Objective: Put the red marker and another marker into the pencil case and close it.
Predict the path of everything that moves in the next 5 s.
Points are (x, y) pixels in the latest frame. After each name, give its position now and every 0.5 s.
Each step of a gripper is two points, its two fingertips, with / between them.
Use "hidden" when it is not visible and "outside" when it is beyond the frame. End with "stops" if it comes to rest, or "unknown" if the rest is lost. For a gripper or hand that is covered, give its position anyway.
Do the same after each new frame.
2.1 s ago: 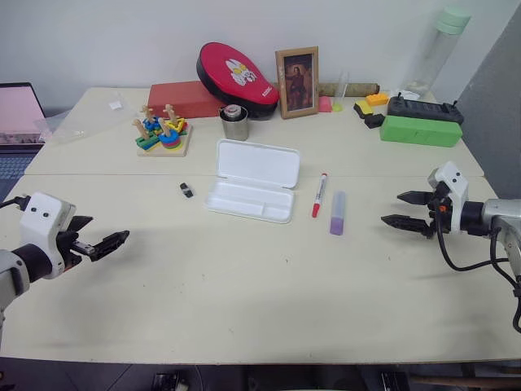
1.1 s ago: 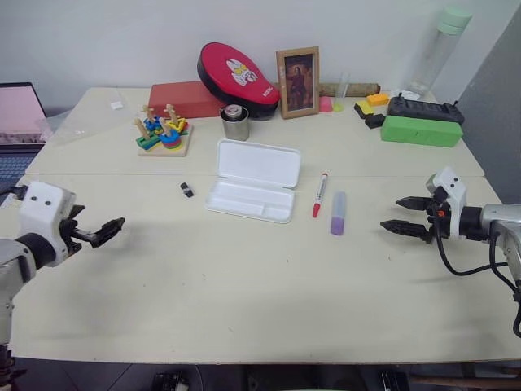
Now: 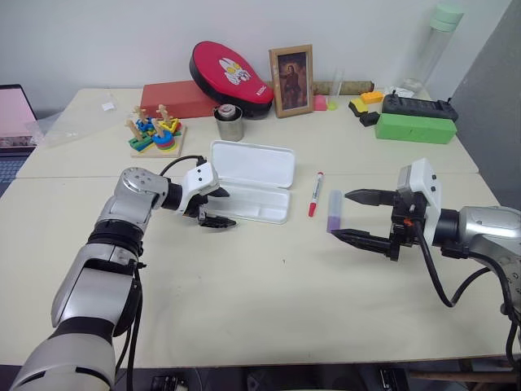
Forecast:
white plastic pencil case: (249, 182) (245, 185) (243, 187) (243, 189) (255, 222) stops
red and white marker: (317, 195) (317, 195) (317, 195) (317, 195) (317, 195) (317, 195) (317, 195) (317, 195) (317, 195) (318, 195) (320, 183)
flat purple marker: (336, 213) (336, 213) (336, 213) (336, 213) (336, 213) (336, 213) (336, 213) (336, 213) (335, 213) (337, 214) (353, 217)
left gripper: (230, 195)/(236, 223) (235, 206)/(238, 222) (240, 220)/(243, 225) (241, 224)/(243, 229) (247, 258)/(248, 263) (251, 231)/(259, 243) (256, 195)/(272, 215) (261, 158)/(286, 187) (259, 142)/(288, 166) (259, 142)/(288, 166) (254, 147)/(282, 171)
right gripper: (344, 195)/(331, 232) (345, 193)/(330, 230) (345, 191)/(330, 228) (344, 189)/(329, 226) (344, 198)/(332, 237) (340, 193)/(326, 225) (335, 186)/(319, 210) (331, 179)/(311, 194) (323, 185)/(303, 190) (321, 191)/(305, 195) (312, 178)/(308, 183)

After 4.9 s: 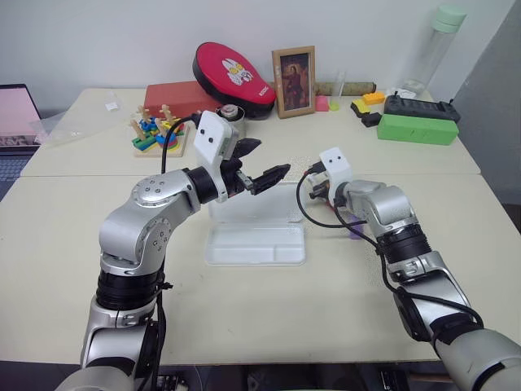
red and white marker: (322, 194) (311, 139) (259, 206) (256, 230) stops
flat purple marker: (353, 217) (353, 217) (353, 217) (354, 217) (359, 218) (359, 218) (359, 218) (343, 207) (267, 193) (235, 248) (239, 248)
left gripper: (261, 142)/(291, 166) (224, 167)/(249, 192) (175, 203)/(201, 230) (185, 199)/(212, 226) (240, 177)/(262, 209) (302, 180)/(317, 218) (307, 181)/(320, 219) (279, 181)/(297, 216) (205, 208)/(232, 235) (165, 247)/(199, 271) (165, 242)/(201, 266)
right gripper: (314, 190)/(310, 195) (304, 133)/(300, 137) (252, 200)/(250, 210) (254, 216)/(251, 229) (282, 169)/(269, 203) (366, 218)/(343, 230) (365, 219)/(347, 225) (343, 204)/(336, 211) (266, 188)/(261, 202) (238, 243)/(236, 257) (241, 243)/(240, 257)

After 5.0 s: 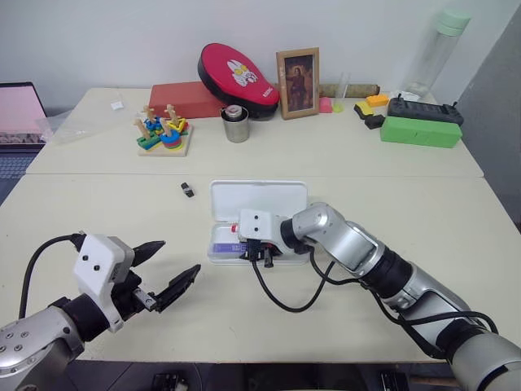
small black and grey eraser: (186, 191) (186, 191) (186, 191) (185, 191) (185, 190) (185, 176) hidden hidden (291, 250) (287, 252) (287, 253)
left gripper: (165, 242)/(201, 266) (163, 221)/(199, 240) (136, 165)/(174, 164) (174, 181)/(197, 179) (178, 183)/(191, 182) (183, 172)/(189, 171) (287, 156)/(289, 160) (293, 238)/(295, 244) (300, 246)/(300, 252) (296, 241)/(298, 261) (278, 182)/(296, 215)
right gripper: (241, 243)/(240, 257) (240, 224)/(236, 248) (228, 153)/(215, 194) (247, 124)/(225, 155) (251, 120)/(229, 151) (258, 121)/(239, 154) (316, 160)/(307, 198) (331, 187)/(319, 224) (331, 187)/(319, 226) (331, 187)/(318, 225) (329, 147)/(312, 182)

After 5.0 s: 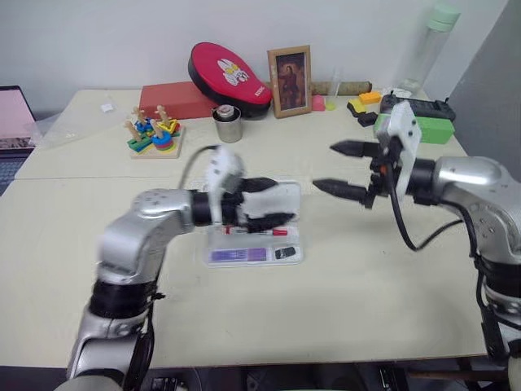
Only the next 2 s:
white plastic pencil case: (256, 223) (256, 223) (255, 226) (253, 238) (251, 244)
left gripper: (278, 182)/(296, 215) (197, 165)/(228, 182) (197, 164)/(229, 184) (201, 178)/(230, 201) (204, 219)/(226, 248)
right gripper: (329, 147)/(312, 182) (280, 146)/(269, 159) (274, 172)/(269, 177) (268, 205)/(266, 209) (269, 242)/(267, 247)

